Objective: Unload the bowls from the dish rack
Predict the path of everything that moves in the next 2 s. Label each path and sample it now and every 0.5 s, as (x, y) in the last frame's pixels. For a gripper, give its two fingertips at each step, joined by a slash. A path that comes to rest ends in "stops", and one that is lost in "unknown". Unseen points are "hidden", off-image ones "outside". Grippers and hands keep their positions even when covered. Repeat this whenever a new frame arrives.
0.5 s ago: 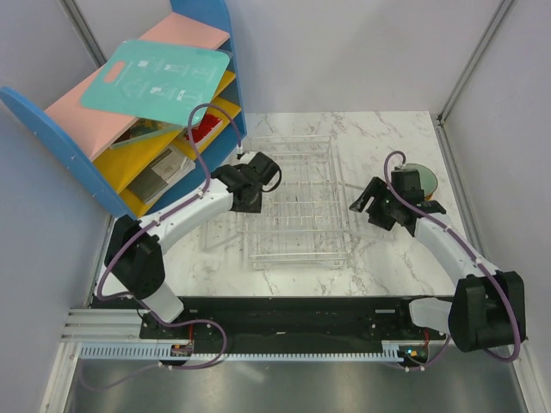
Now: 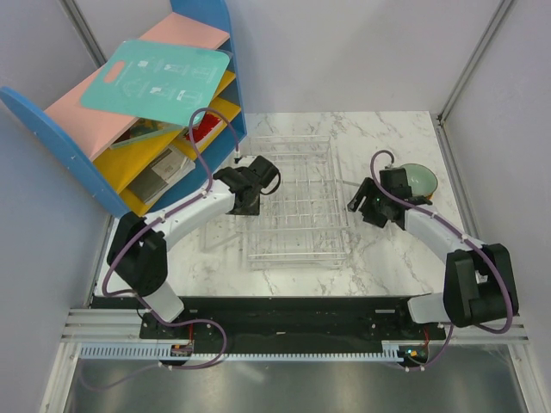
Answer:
robot's left gripper: (235, 212)/(249, 212) (233, 202)/(247, 203) (227, 190)/(245, 189) (215, 186)/(234, 183) (211, 205)/(229, 203)
robot's right gripper: (345, 207)/(363, 218) (343, 194)/(361, 205) (346, 170)/(368, 180) (348, 178)/(371, 184) (357, 186)/(382, 191)

